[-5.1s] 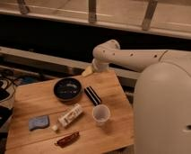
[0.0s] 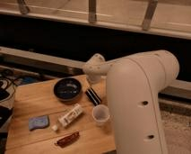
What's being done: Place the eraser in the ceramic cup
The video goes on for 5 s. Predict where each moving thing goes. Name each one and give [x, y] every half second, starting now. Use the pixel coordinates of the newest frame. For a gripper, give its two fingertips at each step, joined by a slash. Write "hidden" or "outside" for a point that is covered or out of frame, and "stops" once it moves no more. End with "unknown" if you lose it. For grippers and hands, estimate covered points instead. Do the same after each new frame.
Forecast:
robot's right gripper: [84, 92]/[100, 80] [83, 93]/[100, 81] [83, 93]/[99, 81] [83, 94]/[99, 82] [86, 96]/[102, 84] [85, 97]/[99, 85] [85, 98]/[99, 86] [84, 99]/[98, 86] [82, 98]/[96, 86] [86, 96]/[93, 90] [88, 94]/[91, 91]

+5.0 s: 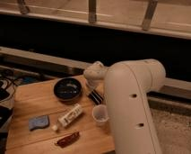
black striped eraser: [95, 96] [96, 97] [97, 98] [98, 99] [99, 99] [99, 100] [100, 101] [101, 102] [102, 102] [103, 103] [104, 104]
robot's right gripper: [88, 94]/[91, 91] [89, 92]/[92, 90] [90, 91]/[92, 88] [90, 89]/[93, 86] [94, 88]/[97, 86] [96, 88]/[99, 85] [97, 89]/[100, 86] [97, 92]/[100, 89] [96, 94]/[100, 91] [95, 96]/[98, 93] [93, 98]/[96, 95]

